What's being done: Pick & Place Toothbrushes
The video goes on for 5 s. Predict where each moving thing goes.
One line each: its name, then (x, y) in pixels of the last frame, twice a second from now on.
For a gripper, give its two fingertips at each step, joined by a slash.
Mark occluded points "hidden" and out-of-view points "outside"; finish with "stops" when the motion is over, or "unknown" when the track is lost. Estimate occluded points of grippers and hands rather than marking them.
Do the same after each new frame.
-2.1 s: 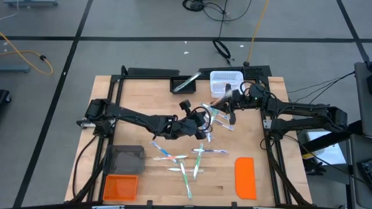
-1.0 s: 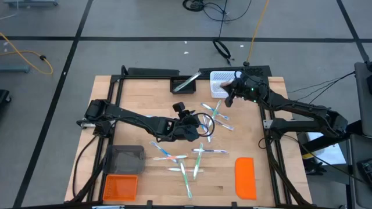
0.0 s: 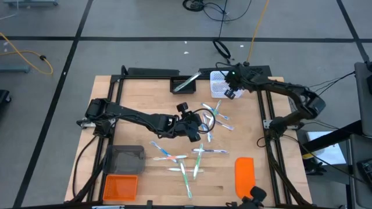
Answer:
purple and white toothbrush: (207, 128) (207, 128) (207, 128) (207, 128) (207, 128) (207, 128) (207, 128) (207, 128) (204, 134) stops
blue and white toothbrush: (203, 127) (203, 127) (203, 127) (203, 127) (203, 127) (203, 127) (203, 127) (203, 127) (197, 132) (195, 134) (195, 134)
robot's right gripper: (230, 83)/(231, 83) (229, 84)/(231, 82) (228, 83)/(231, 78) (220, 105)/(220, 100) (217, 115)/(217, 110) (220, 119)/(220, 114) (223, 129)/(222, 125) (223, 127)/(224, 122) (224, 124)/(224, 124) (221, 120)/(221, 120) (218, 120)/(218, 120)

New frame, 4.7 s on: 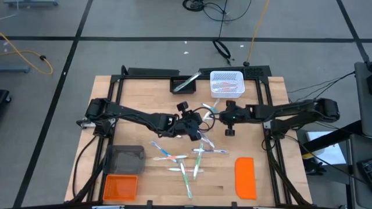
purple and white toothbrush: (217, 119) (213, 118) (211, 119) (209, 120) (207, 121) (204, 122) (197, 123) (185, 134) (162, 146) (137, 154) (125, 156)
robot's left gripper: (200, 113)/(201, 117) (200, 110)/(202, 114) (203, 115)/(205, 119) (203, 118)/(204, 123) (202, 116)/(203, 123) (200, 122)/(200, 123) (188, 126)/(188, 126) (173, 142)/(173, 142) (149, 156)/(150, 156) (124, 165)/(124, 165) (114, 165)/(114, 165)

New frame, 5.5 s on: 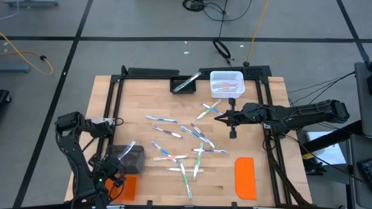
red and white toothbrush: (170, 158) (170, 158) (170, 158) (170, 158) (170, 158) (170, 158) (170, 158) (170, 158) (169, 157) (174, 147) (180, 135)
robot's left gripper: (114, 162)/(114, 162) (110, 160)/(115, 164) (105, 157)/(111, 161) (119, 157)/(124, 162) (138, 157)/(142, 164) (153, 155)/(156, 162) (159, 154)/(162, 161) (159, 156)/(161, 163) (161, 160)/(161, 161) (166, 161)/(166, 161) (178, 144)/(178, 144)

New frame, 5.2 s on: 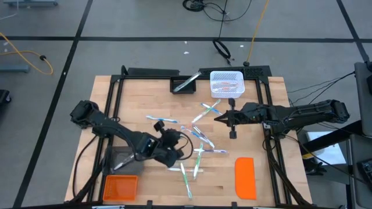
red and white toothbrush: (183, 129) (201, 118) (205, 109) (205, 110) (205, 109) (209, 110) (215, 105) (227, 90) (233, 85) hidden hidden
robot's left gripper: (182, 132)/(182, 132) (196, 124)/(196, 124) (203, 121)/(203, 121) (201, 117)/(201, 117) (201, 118)/(201, 118) (203, 121)/(203, 121) (195, 112)/(196, 114) (190, 121)/(192, 125) stops
robot's right gripper: (214, 120)/(214, 120) (211, 123)/(210, 117) (204, 124)/(204, 115) (204, 123)/(204, 115) (204, 120)/(204, 113) (204, 114)/(204, 112) (205, 108)/(205, 108) (220, 87)/(220, 87) (230, 78)/(230, 77) (230, 79)/(230, 79) (229, 82)/(230, 81)

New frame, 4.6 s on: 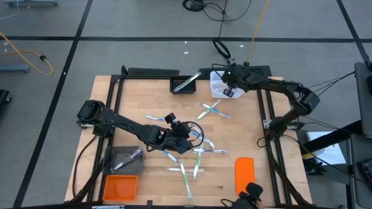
green and white toothbrush: (209, 109) (209, 109) (209, 109) (209, 109) (209, 109) (209, 109) (209, 109) (209, 109) (208, 107) (208, 103) (207, 99)
robot's right gripper: (230, 80)/(230, 80) (229, 82)/(230, 80) (227, 82)/(230, 77) (227, 78)/(231, 72) (220, 95)/(221, 89) (213, 111)/(213, 104) (211, 112)/(211, 105) (210, 113)/(209, 107) (209, 109)/(209, 107) (209, 105)/(209, 105) (208, 99)/(208, 99)

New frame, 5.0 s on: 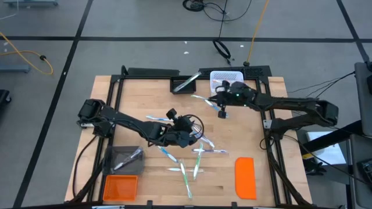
green and white toothbrush: (207, 99) (210, 103) (211, 108) (211, 110) (209, 111) (208, 112) (203, 110) (194, 96) (186, 81) (181, 82) (181, 85)
robot's left gripper: (192, 116)/(195, 120) (201, 111)/(203, 115) (205, 107)/(210, 114) (206, 107)/(211, 114) (209, 112)/(209, 112) (209, 112)/(209, 113) (204, 109)/(204, 110) (194, 93)/(194, 93) (184, 80)/(184, 80) (179, 79)/(179, 79) (179, 77)/(179, 77)
robot's right gripper: (208, 99)/(208, 99) (211, 104)/(211, 104) (211, 110)/(211, 110) (211, 111)/(211, 111) (211, 111)/(211, 111) (211, 111)/(211, 110) (212, 113)/(211, 107) (213, 118)/(212, 110) (214, 120)/(213, 113) stops

